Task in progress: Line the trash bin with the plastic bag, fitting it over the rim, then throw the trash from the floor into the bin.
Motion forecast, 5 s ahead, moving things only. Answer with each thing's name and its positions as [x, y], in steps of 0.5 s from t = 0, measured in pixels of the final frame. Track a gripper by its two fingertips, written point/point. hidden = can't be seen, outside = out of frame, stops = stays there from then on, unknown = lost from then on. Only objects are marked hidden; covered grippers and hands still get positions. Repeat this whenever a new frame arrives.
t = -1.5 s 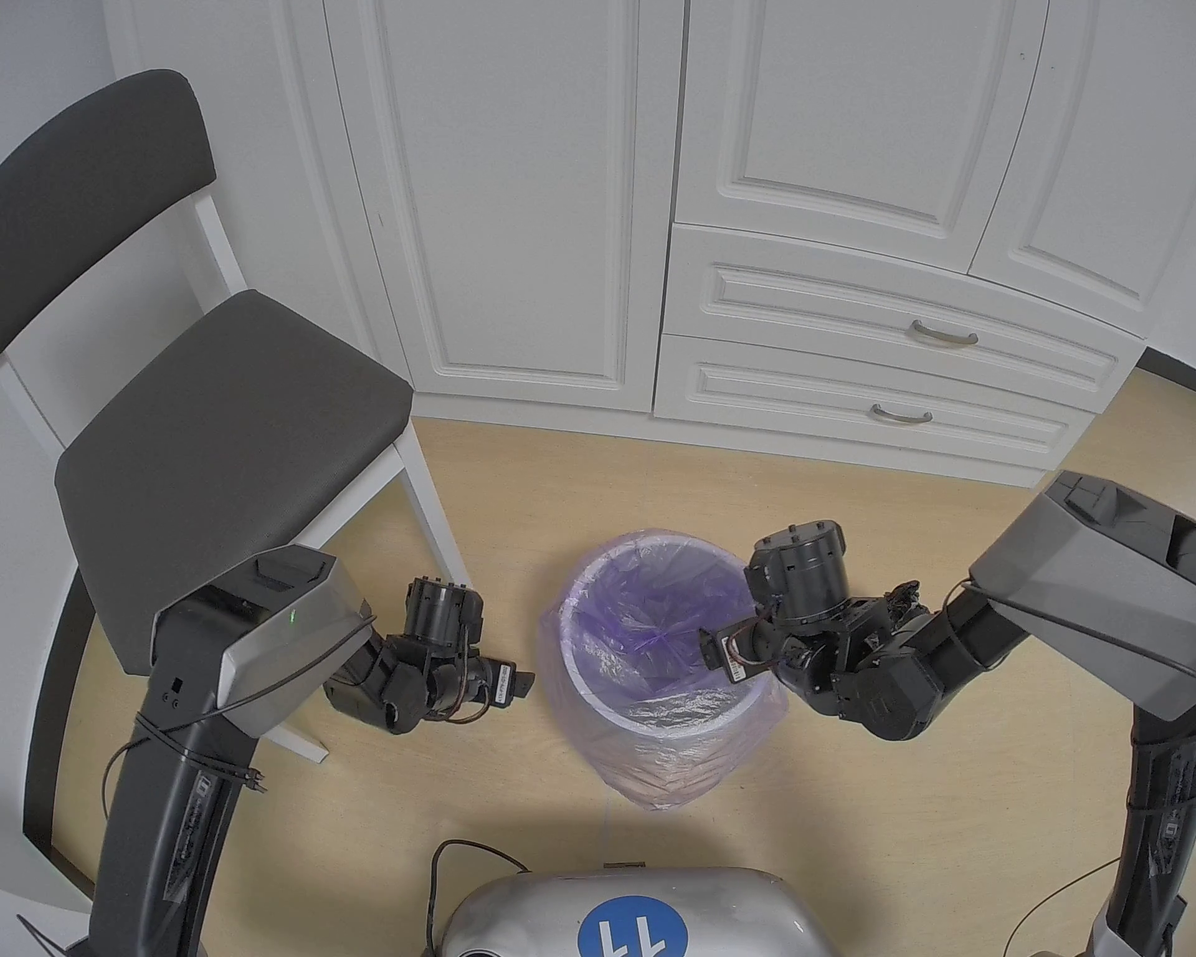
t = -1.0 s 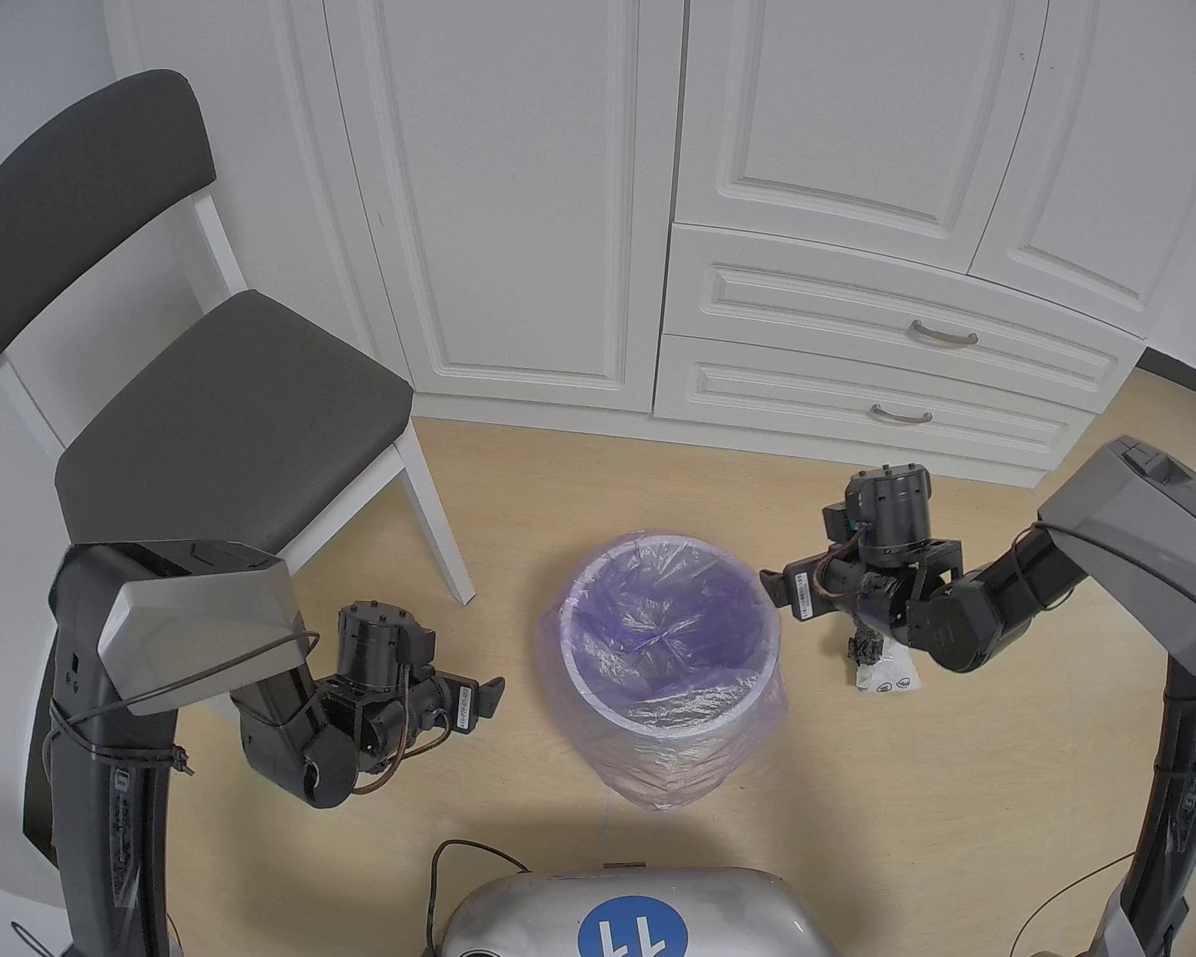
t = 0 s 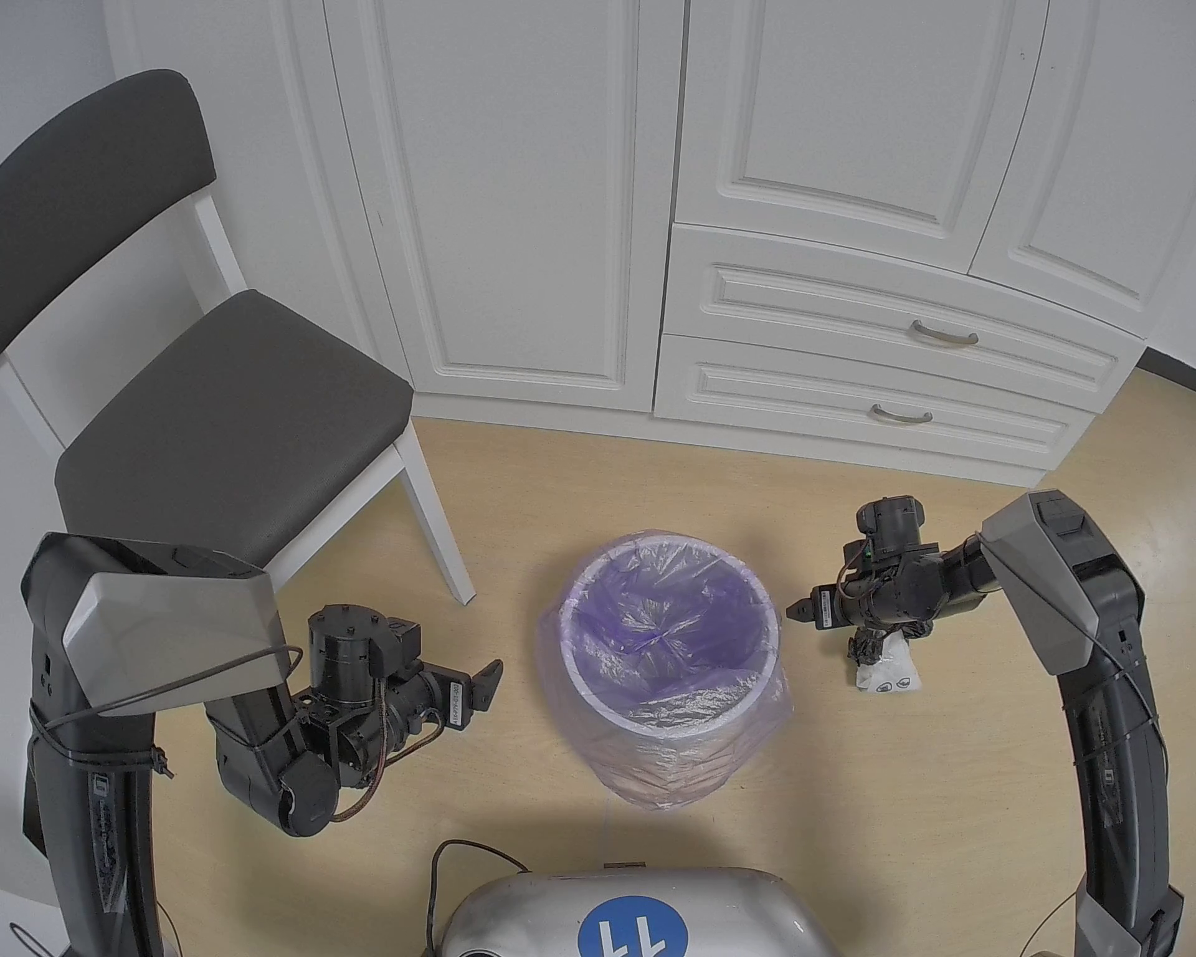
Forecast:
robot's left gripper: [410, 641]/[495, 662] [418, 649]/[503, 672] [425, 654]/[510, 677] [426, 653]/[512, 677] [426, 650]/[512, 673] [427, 652]/[512, 675] [426, 650]/[511, 677] [428, 653]/[513, 680] [420, 656]/[505, 682] [387, 647]/[477, 679] [335, 649]/[432, 681]
robot's right gripper: [794, 613]/[856, 604] [764, 648]/[822, 639] [763, 667]/[821, 657] [771, 666]/[830, 655] [791, 678]/[848, 652] [782, 698]/[834, 674] [780, 686]/[834, 664] [763, 687]/[817, 666] [760, 672]/[815, 654] [793, 653]/[851, 631] [868, 624]/[938, 601]

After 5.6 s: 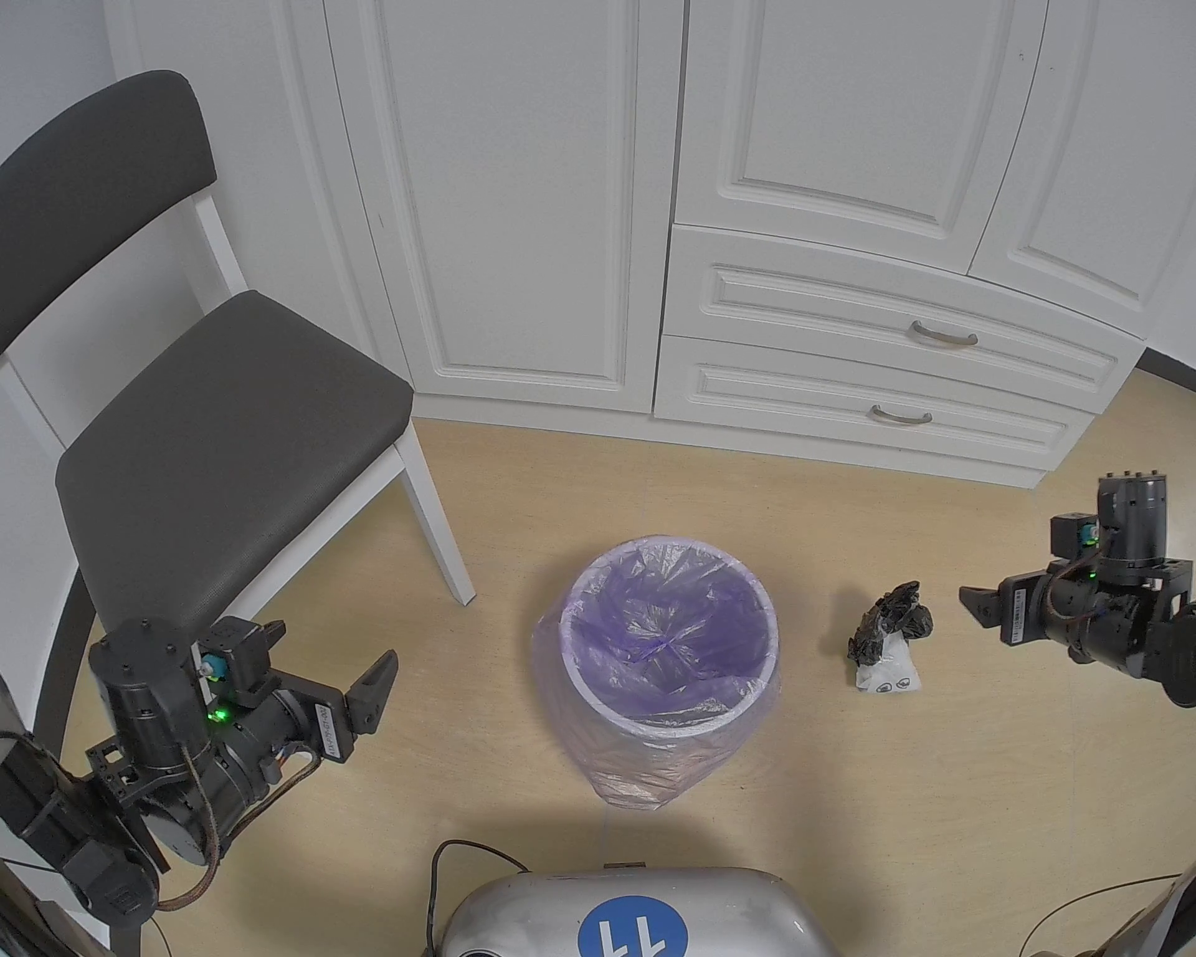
robot's left gripper: [281, 628]/[388, 655] [262, 596]/[374, 622] [209, 556]/[317, 561] [191, 546]/[295, 546] [190, 553]/[293, 554] [190, 556]/[294, 558] stops
robot's right gripper: [968, 592]/[1046, 575] [1041, 539]/[1119, 520] [1034, 518]/[1108, 523] [932, 557]/[1005, 562] [910, 600]/[972, 609] [887, 606]/[945, 620] [877, 590]/[932, 609] [871, 595]/[925, 614] [878, 604]/[933, 620] [900, 622]/[910, 624] [907, 623]/[911, 624]

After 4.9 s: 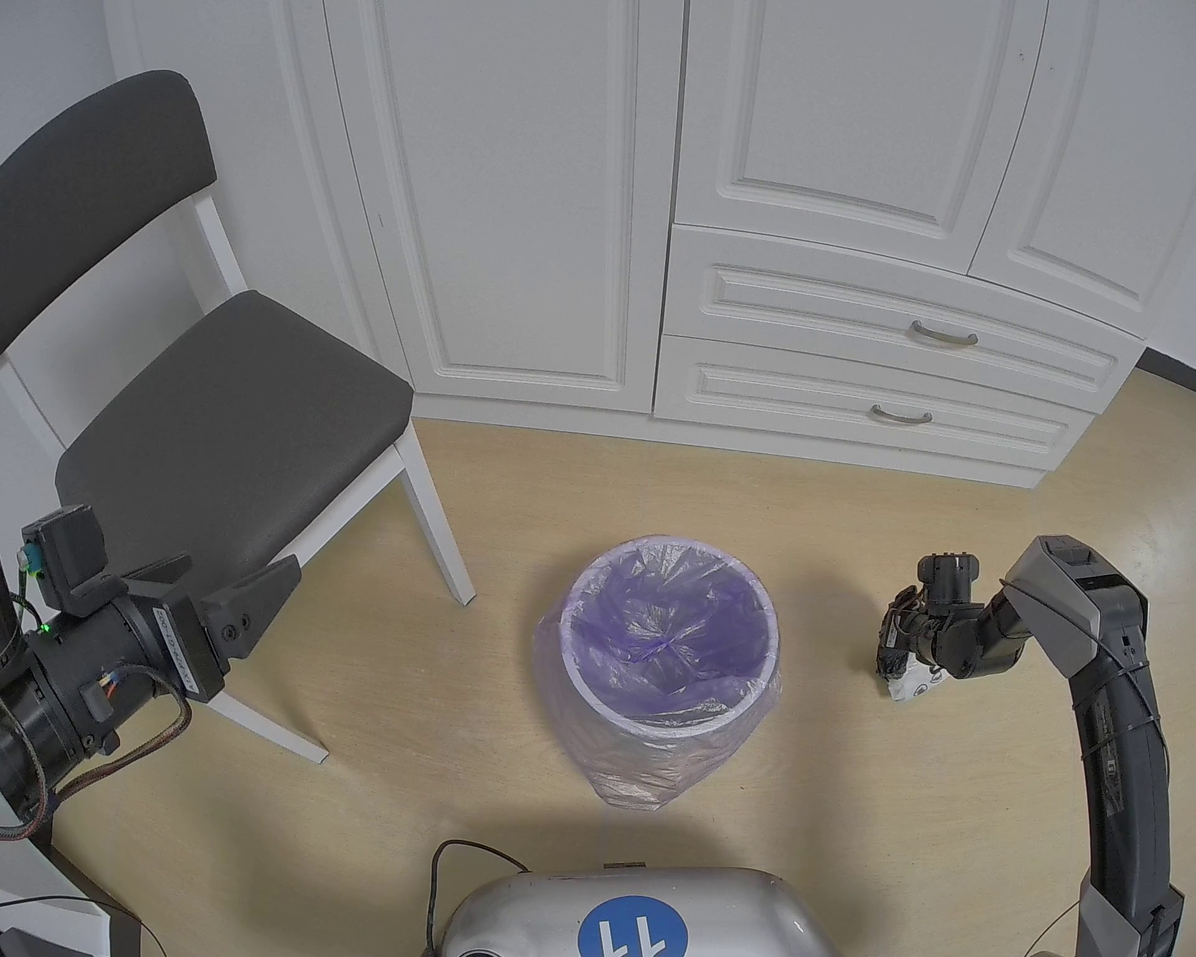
crumpled black and white trash: [910, 643] [907, 606] [904, 568] [840, 544] [733, 541] [678, 542] [674, 563] [678, 595] [680, 619] [654, 627] [649, 613]
robot's left gripper: [187, 560]/[291, 562] [189, 562]/[292, 565] [181, 555]/[283, 557] [155, 536]/[255, 547] [136, 522]/[234, 544] [120, 521]/[219, 546] stops
robot's right gripper: [909, 627]/[913, 628] [901, 623]/[905, 623] [908, 589]/[913, 588] [850, 518]/[855, 514] [736, 525]/[742, 522] [669, 535]/[675, 535] [691, 544]/[695, 545] [683, 579]/[688, 579] [691, 609]/[695, 609] [662, 612]/[666, 612] [652, 624]/[656, 623]

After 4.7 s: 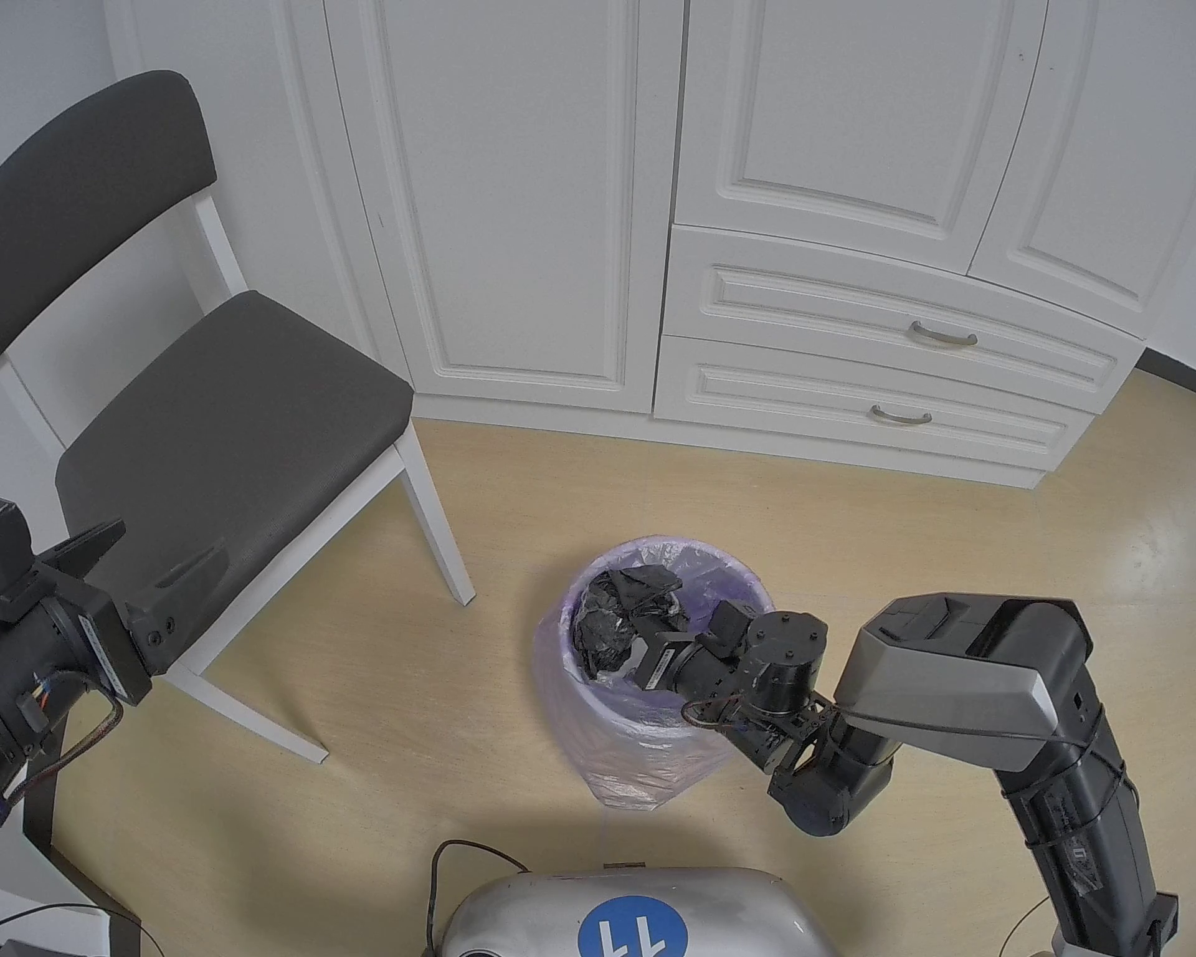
crumpled black and white trash: [628, 622] [664, 607] [680, 624] [683, 632] [683, 628] [672, 640] [663, 664] [671, 660] [678, 639] [678, 650] [652, 656]
robot's left gripper: [120, 525]/[218, 545] [120, 525]/[218, 545] [119, 524]/[218, 545] [120, 527]/[219, 549] [121, 529]/[220, 551] [121, 529]/[222, 555] [123, 536]/[225, 567] stops
robot's right gripper: [637, 611]/[641, 611] [674, 600]/[678, 599] [692, 609]/[697, 609] [691, 636]/[696, 636] [688, 602]/[692, 602] [676, 628]/[680, 628] [672, 650]/[676, 649] [675, 648]/[680, 647] [684, 626]/[688, 625] [682, 638]/[687, 637] [645, 625]/[716, 619]

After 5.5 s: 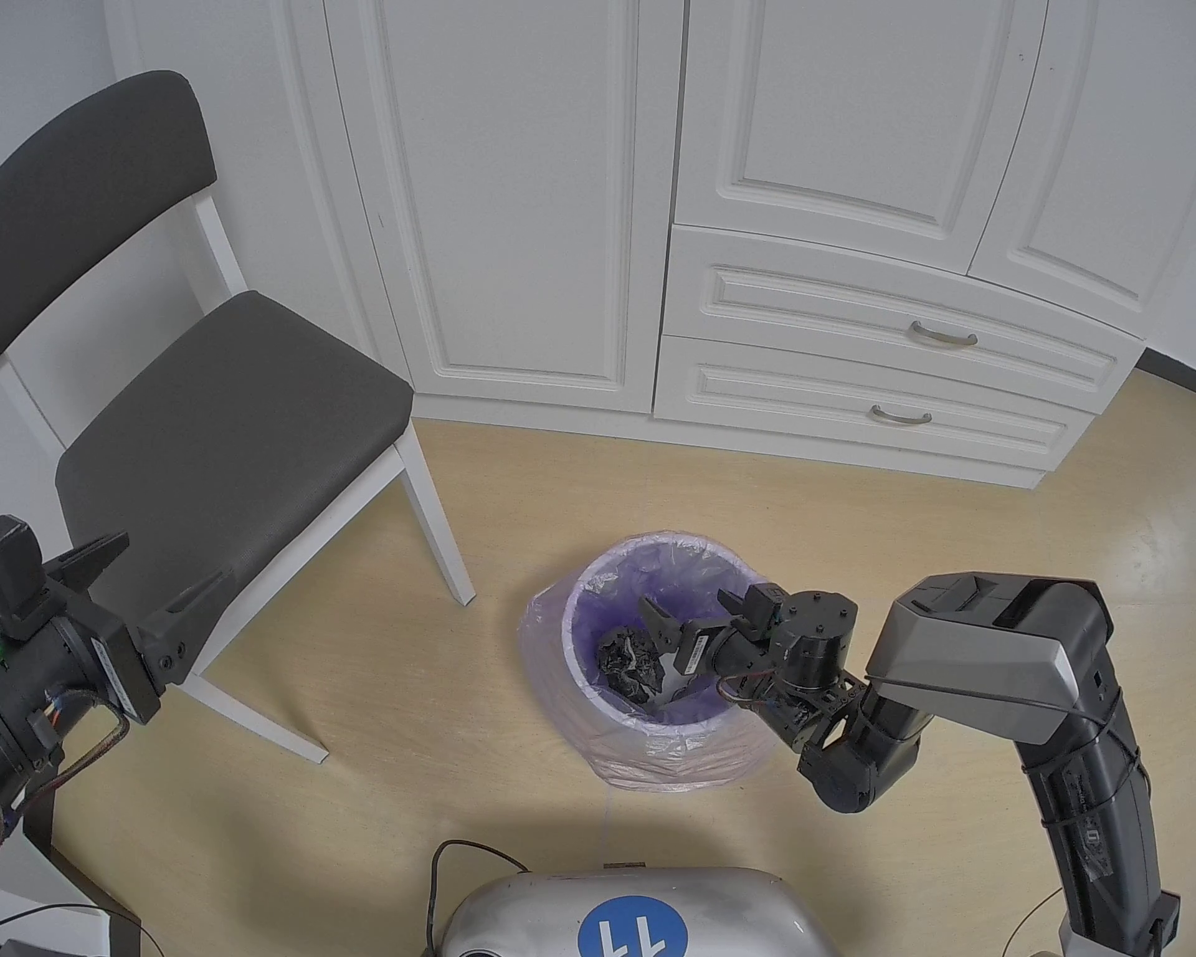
robot's left gripper: [124, 538]/[226, 569] [216, 603]/[330, 664] [365, 663]/[468, 718] [429, 615]/[508, 655] [460, 581]/[529, 616] [487, 606]/[551, 641] [493, 611]/[561, 637] [441, 629]/[514, 652] [414, 583]/[501, 609] [363, 507]/[473, 522] [162, 386]/[258, 357]
robot's right gripper: [646, 599]/[721, 593] [667, 542]/[749, 537] [749, 500]/[833, 497] [792, 478]/[875, 475] [812, 470]/[894, 467] [814, 472]/[895, 469] [811, 476]/[892, 473] [816, 471]/[897, 468] [837, 476]/[920, 468] [902, 469]/[984, 458] [1053, 397]/[1117, 426]

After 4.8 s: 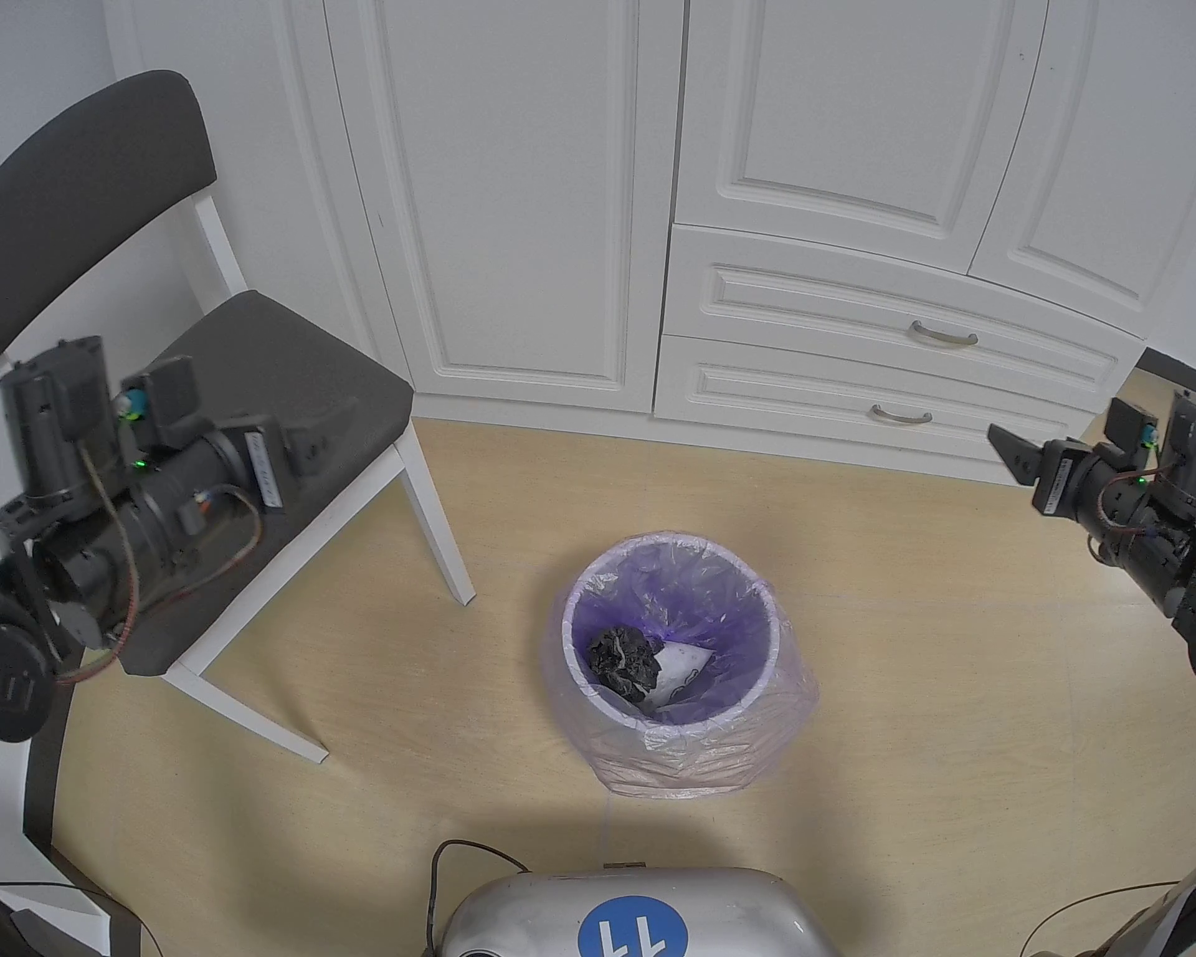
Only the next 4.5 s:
robot's left gripper: [238, 415]/[343, 401] [76, 343]/[163, 299] outside/[62, 292] outside outside outside outside/[22, 770] [24, 789]/[98, 814] [46, 800]/[126, 836] [48, 801]/[129, 839]
robot's right gripper: [996, 430]/[1069, 444] [1133, 351]/[1188, 388] outside outside outside outside outside outside [1167, 760]/outside [1111, 818]/[1177, 768]

